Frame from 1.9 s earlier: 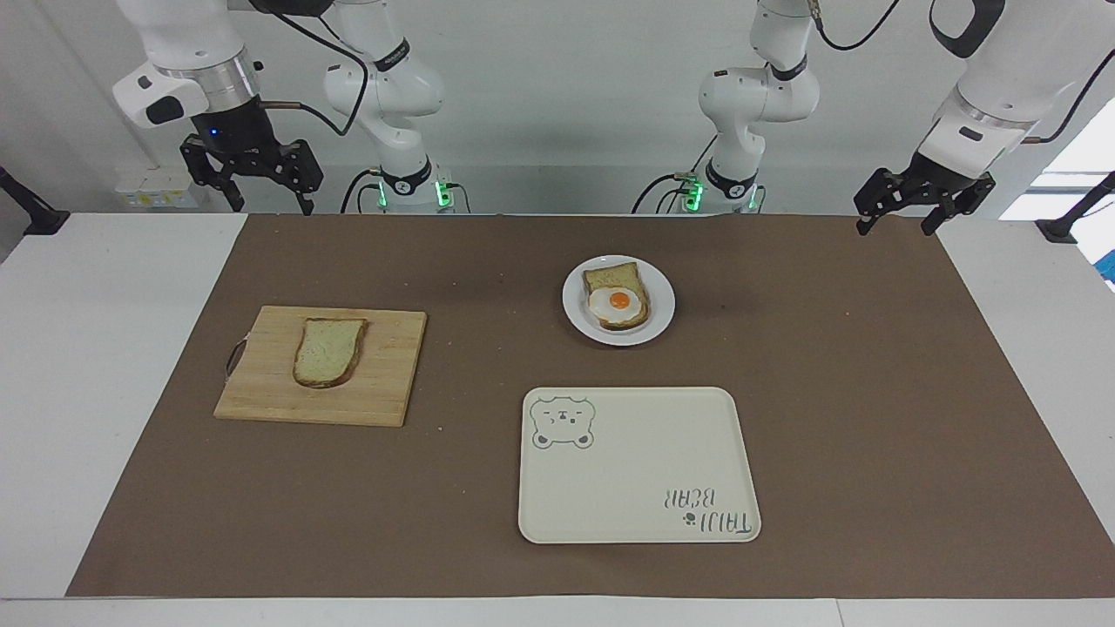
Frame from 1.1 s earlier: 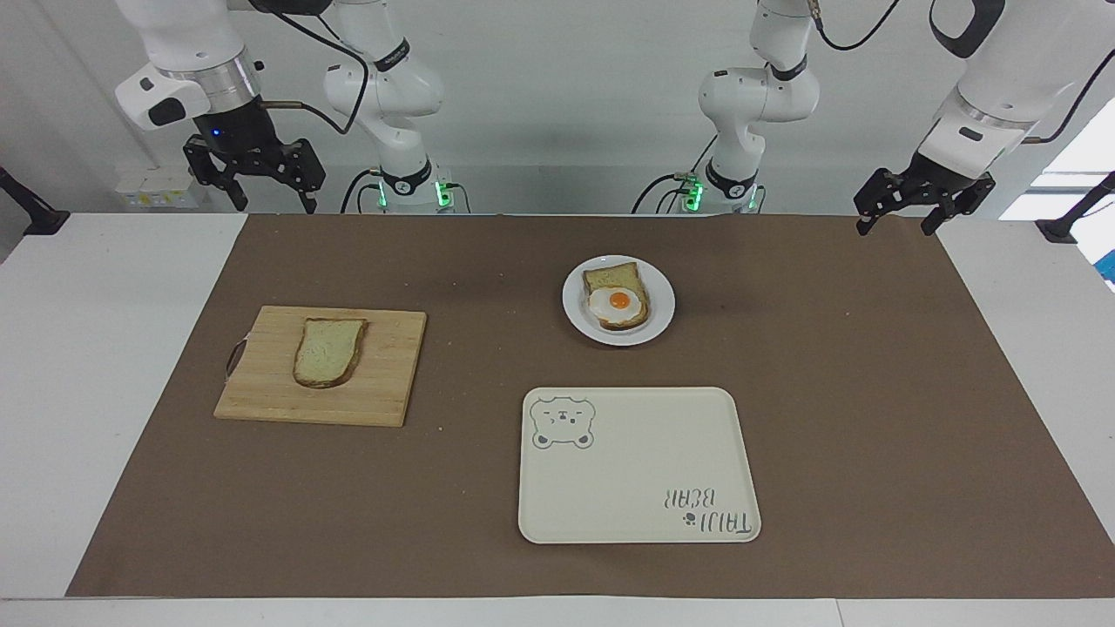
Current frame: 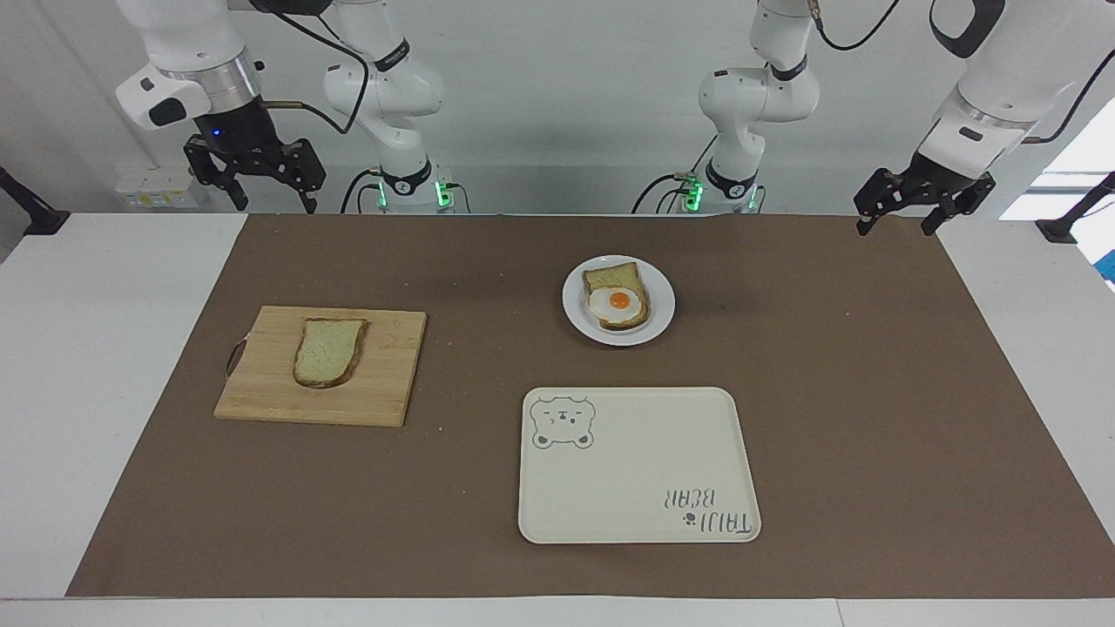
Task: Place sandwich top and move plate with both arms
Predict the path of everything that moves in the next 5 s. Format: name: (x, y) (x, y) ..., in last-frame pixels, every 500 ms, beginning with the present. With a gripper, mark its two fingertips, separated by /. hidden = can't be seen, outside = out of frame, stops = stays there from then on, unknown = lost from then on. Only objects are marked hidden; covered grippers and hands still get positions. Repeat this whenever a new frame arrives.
robot's right gripper: (245, 206)/(310, 209) (244, 206)/(308, 209) (246, 210)/(310, 214) (235, 239)/(297, 240) (252, 298)/(308, 297) (263, 351)/(315, 349) (265, 367)/(314, 362) (282, 377)/(328, 372) (288, 374)/(332, 369) (302, 375)/(322, 372) (308, 375)/(319, 373)

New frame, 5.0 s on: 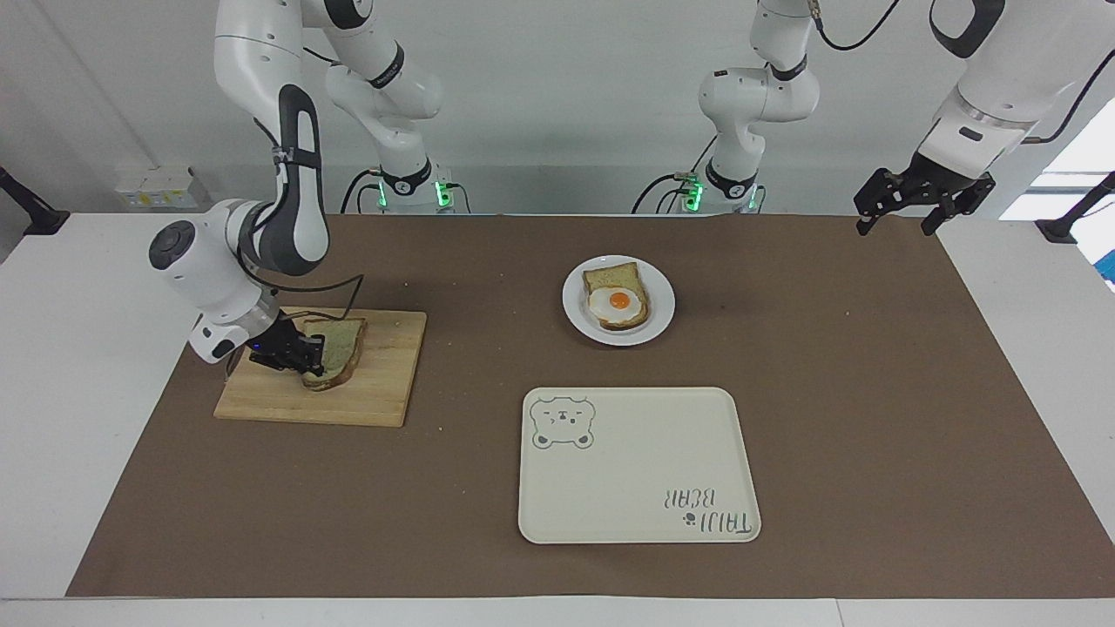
plain bread slice: (333, 352) (333, 352) (342, 345) (388, 327) (482, 308) (533, 302) (592, 297) (620, 294) (621, 295) (623, 297) (627, 302)
robot's left gripper: (865, 230)/(925, 229) (865, 230)/(925, 229) (865, 230)/(925, 229) (865, 230)/(925, 229) (865, 230)/(925, 229) (865, 230)/(925, 229) (865, 230)/(925, 229) (865, 230)/(925, 229) (865, 230)/(925, 229) (859, 230)/(919, 230) (831, 231)/(886, 236)
robot's right gripper: (309, 375)/(318, 373) (310, 373)/(318, 372) (332, 355)/(339, 353) (402, 340)/(410, 338) (488, 326)/(495, 323) (575, 321)/(583, 320) (611, 309)/(619, 307) (609, 307)/(616, 305) (607, 312)/(614, 310) (609, 321)/(617, 318) (576, 340)/(617, 323)

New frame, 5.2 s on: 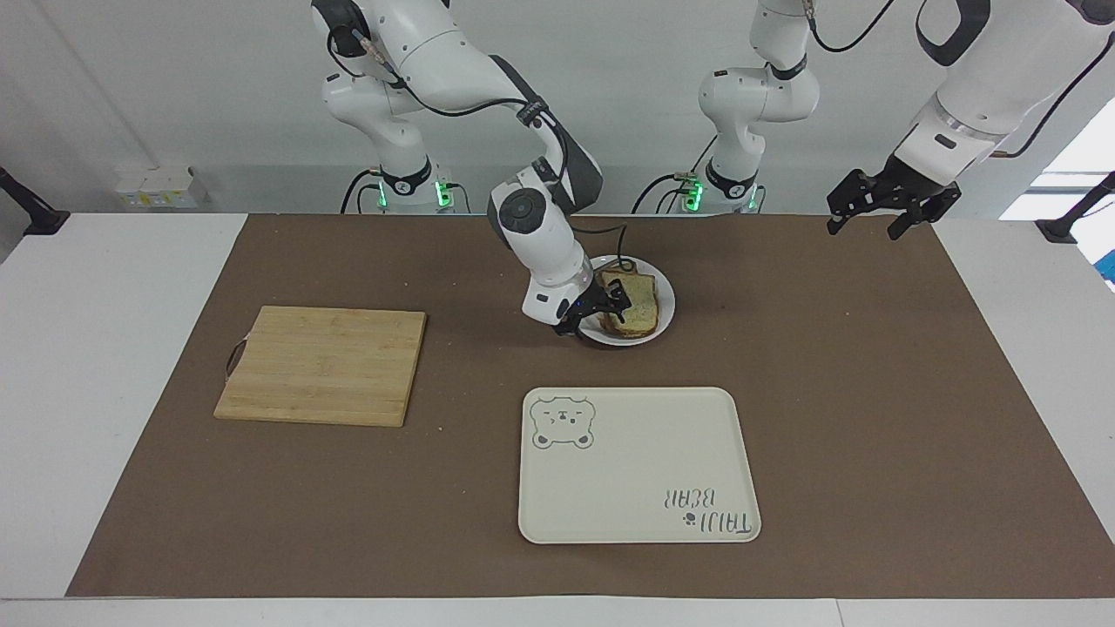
robot's left gripper: (816, 237)/(869, 243) (774, 253)/(819, 267) (726, 274)/(765, 288) (685, 292)/(714, 307) (664, 296)/(685, 308) (657, 296)/(675, 306) (649, 296)/(665, 305) (650, 301)/(654, 303) (659, 309)/(662, 311) (666, 310)/(669, 311) (676, 307)/(678, 309)
robot's right gripper: (561, 351)/(604, 333) (500, 377)/(547, 360) (448, 341)/(502, 328) (410, 315)/(470, 306) (369, 281)/(436, 276) (326, 250)/(396, 250) (264, 213)/(332, 218) (208, 201)/(271, 212) (195, 195)/(255, 206) (236, 204)/(298, 210) (232, 209)/(296, 214)

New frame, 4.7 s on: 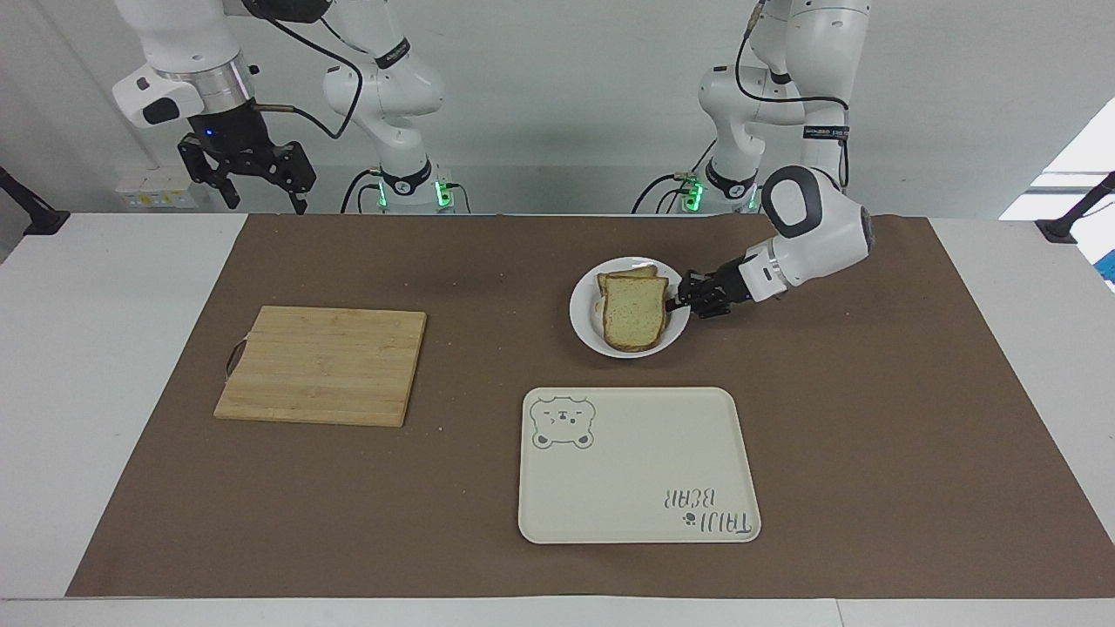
plain bread slice: (634, 312) (644, 310) (661, 336) (667, 369) (659, 416) (647, 449) (640, 455) stops
round white plate: (631, 307) (638, 305) (653, 332) (660, 362) (651, 409) (639, 442) (631, 447) stops
bread slice with fried egg: (629, 301) (637, 300) (652, 327) (657, 357) (647, 403) (636, 435) (627, 440) stops
robot's left gripper: (668, 309)/(671, 311) (683, 308)/(685, 310) (700, 334)/(703, 336) (706, 370)/(708, 372) (706, 409)/(708, 410) (682, 434)/(684, 435) (690, 436)/(711, 444) (746, 418)/(779, 429) (808, 385)/(854, 392) (864, 317)/(922, 322) (867, 295)/(926, 297)

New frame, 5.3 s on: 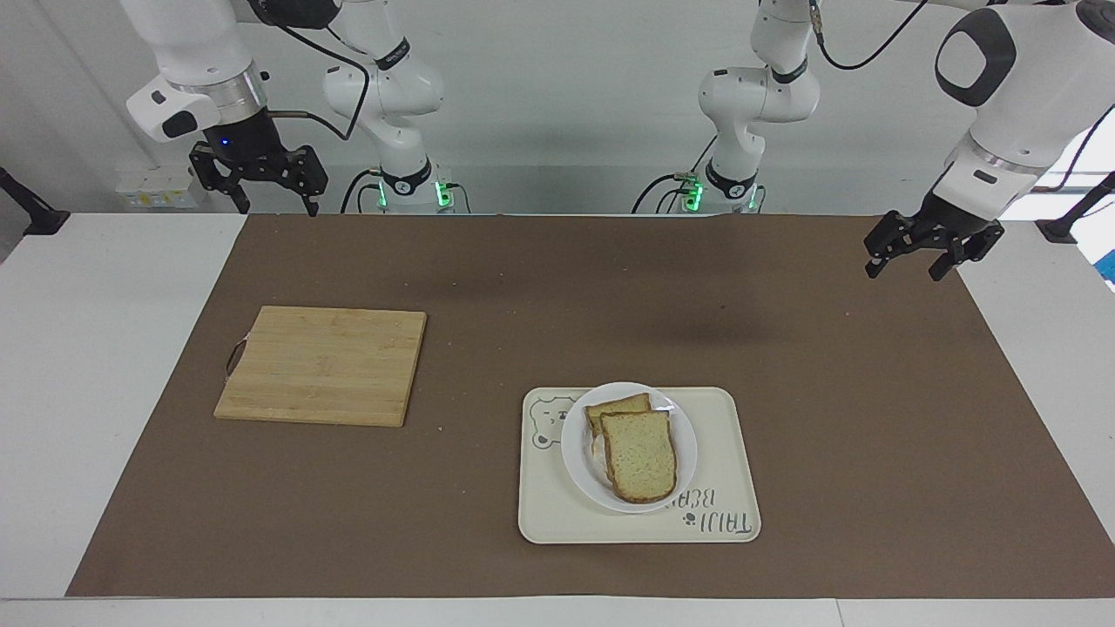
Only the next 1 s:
robot's left gripper: (874, 276)/(933, 278) (880, 237)/(942, 239) (886, 229)/(947, 229)

